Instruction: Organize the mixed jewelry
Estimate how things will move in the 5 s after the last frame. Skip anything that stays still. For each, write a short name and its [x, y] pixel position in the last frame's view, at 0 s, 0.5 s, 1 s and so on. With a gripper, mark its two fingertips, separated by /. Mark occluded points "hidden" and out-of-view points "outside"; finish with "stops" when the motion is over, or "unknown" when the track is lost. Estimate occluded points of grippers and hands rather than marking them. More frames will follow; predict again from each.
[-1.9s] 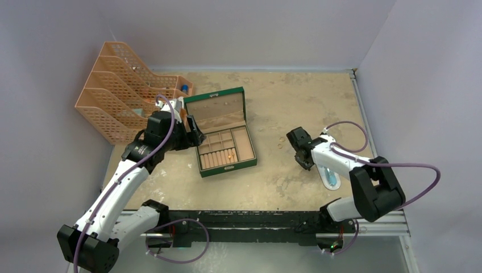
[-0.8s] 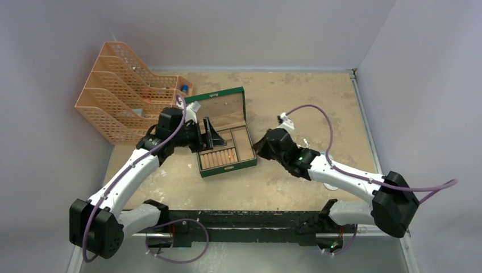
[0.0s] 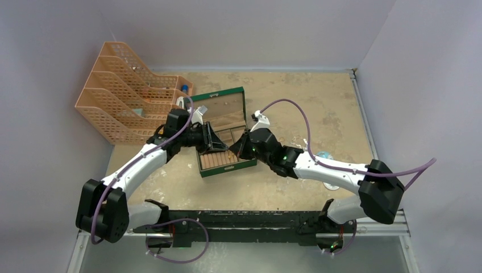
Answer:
small gold ring: [228, 149] [228, 149] [227, 148] [228, 143] [229, 137] [228, 136] [228, 137] hidden hidden hidden hidden
robot's left gripper: [225, 149]/[228, 147] [227, 148]/[227, 148] [226, 148]/[227, 148] [226, 142]/[226, 142] [226, 138]/[226, 138] [226, 137]/[226, 137] [226, 138]/[226, 137] [205, 133]/[214, 130] [184, 134]/[197, 130] stops
robot's right gripper: [231, 147]/[231, 147] [229, 148]/[229, 148] [230, 148]/[236, 149] [237, 139]/[241, 143] [230, 138]/[231, 139] [229, 139]/[229, 139] [229, 139]/[229, 139] [225, 133]/[225, 133] [222, 155]/[222, 155] stops

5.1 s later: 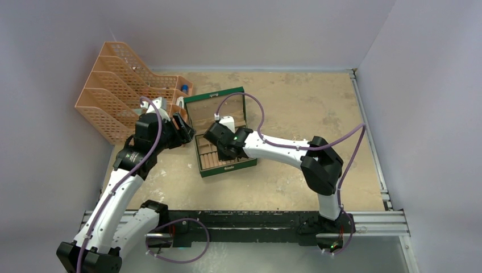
robot's left gripper: [181, 135]/[194, 131] [182, 135]/[194, 131] [182, 135]/[194, 131] [182, 135]/[194, 131] [182, 135]/[195, 131] [182, 135]/[196, 131] [188, 136]/[203, 133] stops
robot's right gripper: [225, 156]/[225, 156] [227, 154]/[227, 154] [227, 154]/[227, 154] [227, 155]/[227, 155] [225, 155]/[227, 154] [229, 139]/[234, 139] [282, 133]/[286, 135] [286, 136]/[290, 138] [283, 136]/[285, 137] stops

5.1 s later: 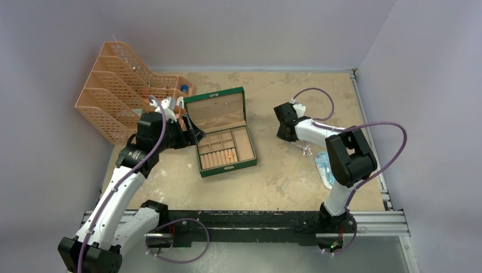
robot's left gripper: [189, 136]/[205, 133] [200, 138]/[213, 136] [217, 142]/[225, 140] [222, 149]/[228, 145] [226, 148]/[228, 147] [228, 148]/[228, 148] [228, 147]/[229, 146] [228, 144]/[228, 144] [227, 144]/[227, 144] [228, 144]/[228, 143] [223, 140]/[227, 138]
robot's right gripper: [285, 137]/[285, 137] [284, 130]/[284, 130] [246, 137]/[246, 137] [232, 146]/[232, 146] [230, 148]/[230, 148] [229, 150]/[231, 150] [231, 149]/[238, 151] [230, 144]/[231, 144] stops

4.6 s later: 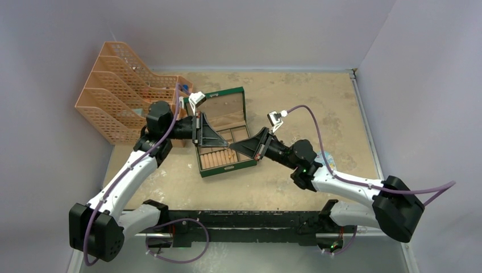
small gold ring: [230, 145] hidden hidden hidden hidden hidden hidden [229, 156] stops
robot's left gripper: [228, 143]/[228, 143] [215, 138]/[221, 136] [183, 132]/[193, 131] [179, 135]/[192, 134] [179, 136]/[192, 134] [179, 136]/[192, 134] [179, 136]/[192, 134] [180, 136]/[192, 134] [183, 136]/[199, 135] [186, 135]/[203, 135] [186, 135]/[203, 135]
robot's right gripper: [229, 145]/[229, 145] [231, 137]/[231, 137] [223, 143]/[223, 143] [221, 157]/[221, 157] [222, 157]/[222, 157] [221, 157]/[221, 157] [221, 157]/[222, 157] [217, 148]/[223, 147] [266, 129]/[271, 132] [283, 143]/[287, 146] [278, 141]/[281, 143]

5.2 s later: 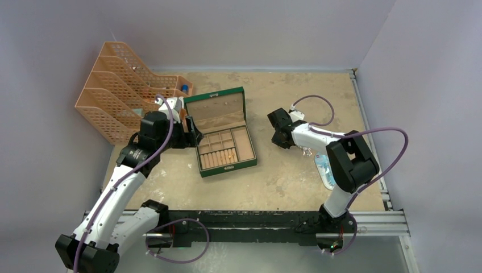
small gold ring: hidden hidden hidden hidden [242, 126] [232, 133] stops
robot's left gripper: [186, 135]/[203, 135] [185, 134]/[202, 134] [187, 134]/[204, 135] [218, 130]/[226, 126] [234, 134]/[232, 123] [234, 135]/[229, 124] [234, 136]/[227, 125] [233, 134]/[228, 126] [234, 136]/[228, 126] [233, 134]/[229, 128] [232, 133]/[230, 130]
robot's right gripper: [278, 142]/[280, 143] [278, 141]/[278, 141] [276, 132]/[276, 132] [261, 116]/[261, 116] [241, 127]/[241, 127] [232, 132]/[232, 132] stops

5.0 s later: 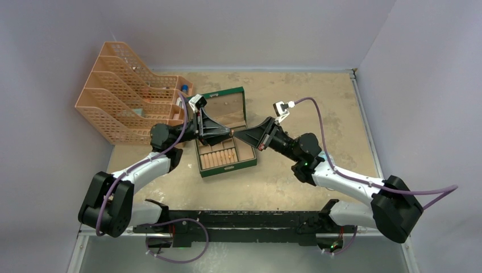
robot's left gripper: [232, 133]/[230, 130] [231, 132]/[231, 131] [233, 134]/[233, 134] [233, 137]/[233, 136] [233, 138]/[233, 137] [233, 137]/[232, 136] [233, 137]/[233, 137] [233, 136]/[233, 136] [234, 134]/[233, 133] [233, 134]/[233, 133] [205, 136]/[210, 131]

